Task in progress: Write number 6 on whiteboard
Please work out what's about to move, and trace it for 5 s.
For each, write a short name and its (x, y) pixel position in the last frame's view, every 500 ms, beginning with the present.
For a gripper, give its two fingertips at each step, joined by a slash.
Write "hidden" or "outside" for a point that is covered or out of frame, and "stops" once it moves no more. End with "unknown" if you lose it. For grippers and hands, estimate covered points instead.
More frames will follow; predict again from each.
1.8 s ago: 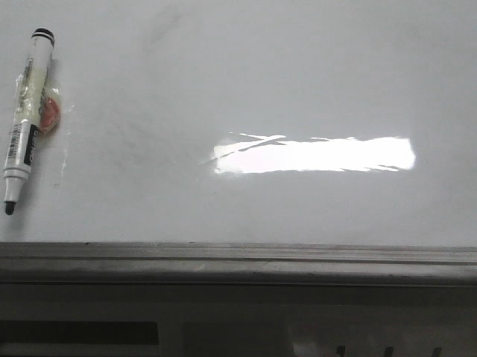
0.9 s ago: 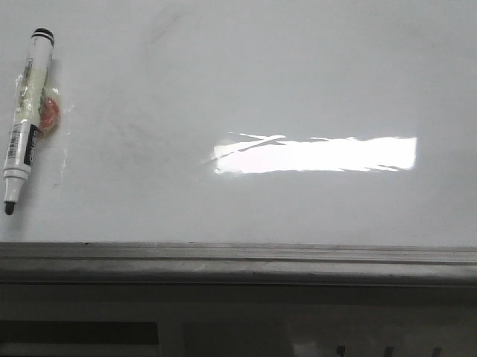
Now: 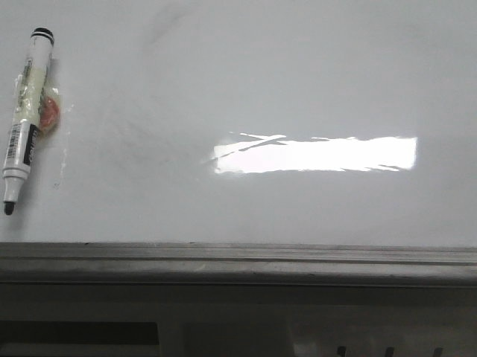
whiteboard marker with taped red magnet: (28, 119) (28, 119) (28, 119) (28, 119) (28, 119) (28, 119) (33, 117) (72, 110) (123, 84) (141, 73) (139, 79)
left gripper: outside outside outside outside (22, 121)/(0, 104) (46, 141)/(0, 122) (53, 153)/(9, 136) (78, 155)/(45, 137) (128, 143)/(93, 116) (148, 137)/(111, 105) (147, 145)/(109, 111)
right gripper: outside outside outside outside outside outside outside (476, 130)/(467, 114) (375, 61)/(329, 46) (246, 19)/(195, 9) (163, 26)/(138, 22)

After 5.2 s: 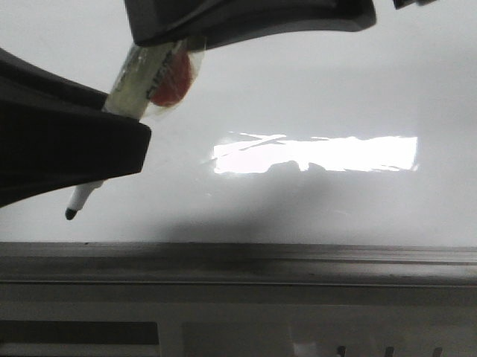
whiteboard marker with taped red magnet: (138, 83) (180, 52) (187, 12) (171, 29) (146, 70) (110, 78) (79, 81) (88, 90) (72, 107) (49, 103) (12, 121)
left gripper: (146, 149)/(108, 115) outside outside outside outside outside (70, 155)/(41, 112) (86, 152)/(64, 131) (72, 170)/(49, 154) (52, 153)/(30, 140) (19, 166)/(0, 155)
right gripper: (162, 28)/(135, 25) (213, 6)/(187, 2) outside outside (168, 31)/(137, 27) (132, 33)/(101, 27) (104, 21)/(68, 18) (123, 29)/(78, 25) (155, 16)/(76, 8) (168, 5)/(73, 0) (170, 6)/(75, 0)

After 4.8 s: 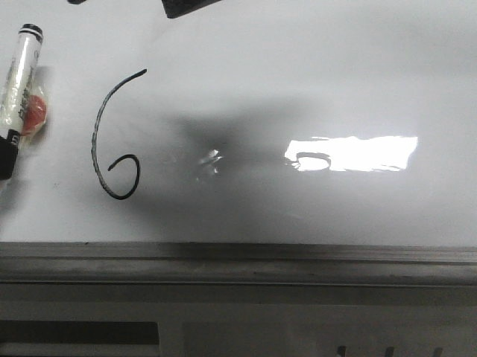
whiteboard marker with taped red magnet: (13, 119) (10, 125) (10, 138) stops
left gripper: (15, 163)/(0, 152) (28, 173)/(0, 161) (16, 135)/(0, 119) outside outside outside outside outside outside outside outside

